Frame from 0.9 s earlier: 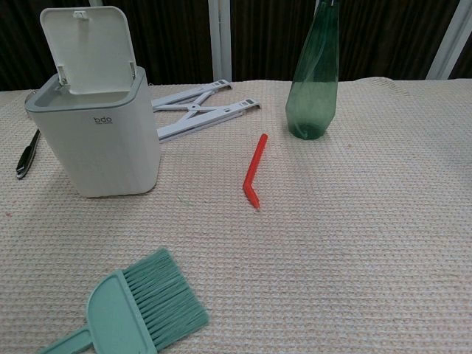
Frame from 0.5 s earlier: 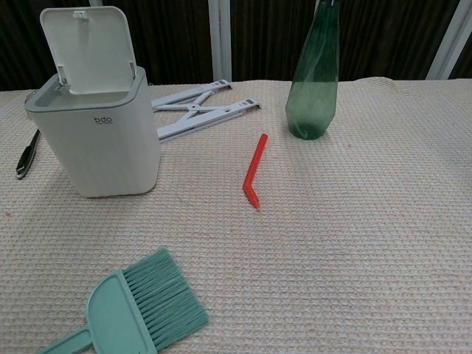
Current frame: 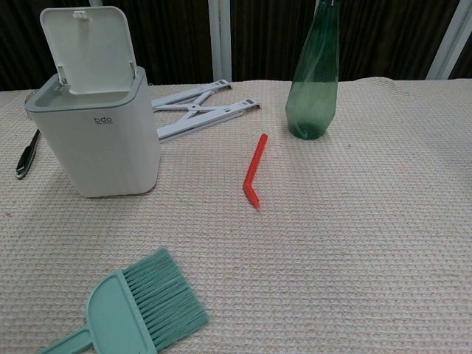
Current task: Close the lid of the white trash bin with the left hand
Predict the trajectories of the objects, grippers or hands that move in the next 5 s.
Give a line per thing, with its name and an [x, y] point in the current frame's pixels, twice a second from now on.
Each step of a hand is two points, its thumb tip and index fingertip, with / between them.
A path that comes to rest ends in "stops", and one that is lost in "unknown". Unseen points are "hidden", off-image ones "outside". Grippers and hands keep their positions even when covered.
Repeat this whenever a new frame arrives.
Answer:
white trash bin lid: [90, 50] [90, 50] [90, 50] [90, 50] [90, 50] [88, 50] [83, 52] [79, 64] [85, 82] [90, 87] [90, 86]
left robot hand: outside outside outside outside [56, 15]/[63, 4] [53, 15]/[65, 8] [42, 18]/[70, 20] [25, 35]/[71, 46] [25, 75]/[74, 85] [32, 91]/[79, 99] outside

